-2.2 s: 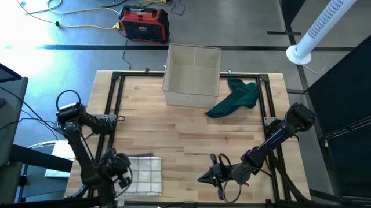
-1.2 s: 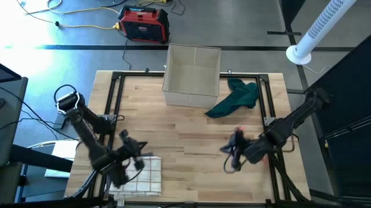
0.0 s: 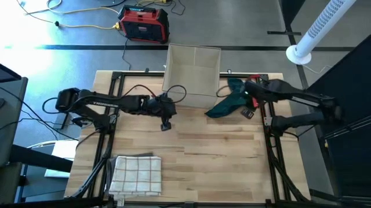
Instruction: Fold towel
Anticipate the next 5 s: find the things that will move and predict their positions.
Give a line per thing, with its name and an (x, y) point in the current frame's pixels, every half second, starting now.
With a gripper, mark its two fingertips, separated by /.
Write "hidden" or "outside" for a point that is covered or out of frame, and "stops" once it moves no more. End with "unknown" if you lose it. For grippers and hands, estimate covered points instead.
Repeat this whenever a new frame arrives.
dark green towel: (237, 99) (237, 99) (237, 100) (236, 115) (224, 134) (210, 139) (214, 159) (209, 144) (208, 137) stops
robot's left gripper: (176, 114)/(176, 114) (171, 115)/(171, 115) (168, 119)/(168, 119) (168, 119)/(168, 119) (170, 116)/(170, 116) (169, 115)/(169, 115) (169, 114)/(169, 114) (169, 114)/(169, 114) (170, 113)/(170, 113) (171, 119)/(171, 119) (170, 118)/(170, 118)
robot's right gripper: (247, 106)/(249, 104) (236, 106)/(236, 100) (239, 105)/(239, 104) (248, 126)/(248, 126) (224, 122)/(224, 122) (222, 141)/(222, 141) (215, 130)/(215, 130) (217, 119)/(217, 117) (231, 122)/(232, 113) (243, 153)/(243, 145) (243, 166)/(242, 158)

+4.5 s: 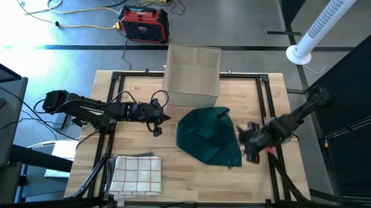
dark green towel: (208, 137) (208, 137) (208, 137) (208, 137) (206, 136) (207, 136) (207, 136) (207, 135) (208, 134) (198, 141) (202, 146)
robot's left gripper: (171, 119)/(171, 119) (170, 118)/(170, 118) (170, 118)/(170, 118) (170, 118)/(170, 118) (175, 134)/(175, 134) (177, 139)/(177, 143) (173, 141)/(173, 148) (177, 139)/(178, 145) (180, 132)/(180, 132) (161, 140)/(161, 140) (166, 147)/(166, 147)
robot's right gripper: (243, 153)/(243, 145) (243, 166)/(242, 158) (241, 167)/(239, 160) (236, 164)/(236, 164) (237, 144)/(237, 144) (238, 141)/(238, 141) (238, 141)/(238, 141) (238, 141)/(238, 141) (237, 141)/(237, 141) (236, 148)/(236, 148) (246, 139)/(246, 139)

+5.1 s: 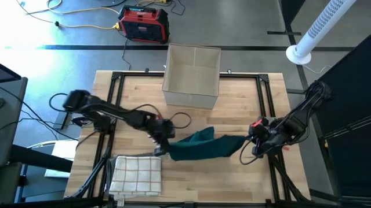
dark green towel: (204, 146) (202, 145) (200, 144) (199, 143) (199, 142) (197, 140) (197, 133) (199, 144) (209, 158) (215, 151) (216, 150)
robot's left gripper: (170, 147)/(170, 147) (171, 131)/(171, 131) (169, 126)/(170, 132) (168, 122)/(169, 129) (168, 124)/(168, 129) (167, 124)/(167, 124) (165, 120)/(165, 120) (158, 128)/(158, 128) (158, 140)/(158, 140) (165, 128)/(165, 128) (167, 131)/(167, 131)
robot's right gripper: (246, 138)/(246, 138) (244, 140)/(244, 140) (243, 138)/(243, 138) (243, 137)/(243, 137) (243, 137)/(243, 137) (239, 139)/(239, 139) (241, 141)/(241, 141) (251, 144)/(251, 144) (271, 163)/(271, 163) (270, 158)/(270, 158) (274, 158)/(274, 158)

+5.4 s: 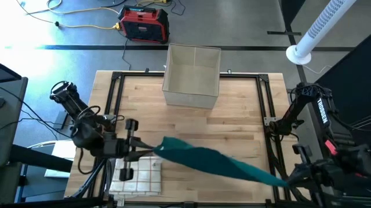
dark green towel: (214, 162) (214, 158) (213, 153) (212, 149) (212, 151) (213, 157) (213, 159) (212, 164) stops
robot's left gripper: (155, 150)/(155, 150) (165, 138)/(165, 138) (174, 125)/(174, 125) (173, 114)/(173, 114) (170, 117)/(170, 117) (172, 139)/(172, 139) (172, 160)/(172, 160) (169, 170)/(169, 170) (168, 171)/(168, 173) (169, 168)/(168, 172) (175, 158)/(175, 163)
robot's right gripper: (286, 185)/(286, 185) (277, 161)/(277, 161) (257, 140)/(257, 140) (253, 128)/(253, 128) (255, 125)/(255, 125) (257, 150)/(257, 150) (259, 165)/(259, 165) (258, 176)/(258, 176) (258, 179)/(258, 179) (261, 192)/(261, 186) (250, 170)/(251, 165)

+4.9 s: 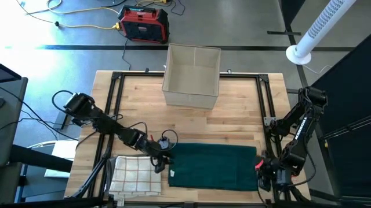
dark green towel: (213, 166) (215, 163) (214, 157) (213, 154) (213, 154) (213, 154) (215, 153) (211, 151) (202, 149) (199, 147) (199, 147)
robot's left gripper: (174, 159)/(174, 164) (178, 156)/(178, 157) (179, 143)/(179, 143) (180, 140)/(180, 141) (173, 142)/(173, 144) (170, 144)/(170, 146) (172, 146)/(172, 148) (181, 148)/(181, 149) stops
robot's right gripper: (253, 177)/(254, 171) (246, 154)/(246, 154) (247, 137)/(247, 137) (248, 142)/(248, 142) (255, 153)/(258, 152) (252, 154)/(257, 154) (255, 151)/(255, 151) (230, 146)/(230, 146) (193, 143)/(193, 143) (186, 143)/(186, 143) (184, 148)/(188, 143)

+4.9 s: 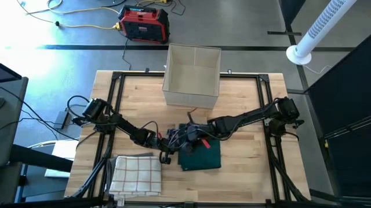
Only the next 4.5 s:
dark green towel: (199, 147) (199, 147) (199, 147) (197, 149) (194, 151) (193, 152) (194, 153) (194, 156) stops
robot's left gripper: (181, 148)/(181, 149) (174, 145)/(173, 147) (183, 147)/(182, 149) (180, 154)/(180, 156) (177, 161)/(177, 163) (173, 138)/(173, 140) (172, 142)/(172, 144) (167, 166)/(167, 168) (178, 149)/(177, 151) (193, 136)/(191, 141)
robot's right gripper: (184, 146)/(187, 142) (191, 154)/(195, 148) (210, 162)/(210, 161) (216, 161)/(216, 161) (214, 159)/(214, 159) (210, 164)/(210, 164) (216, 159)/(216, 159) (219, 143)/(219, 143) (215, 157)/(215, 157) (217, 172)/(217, 172)

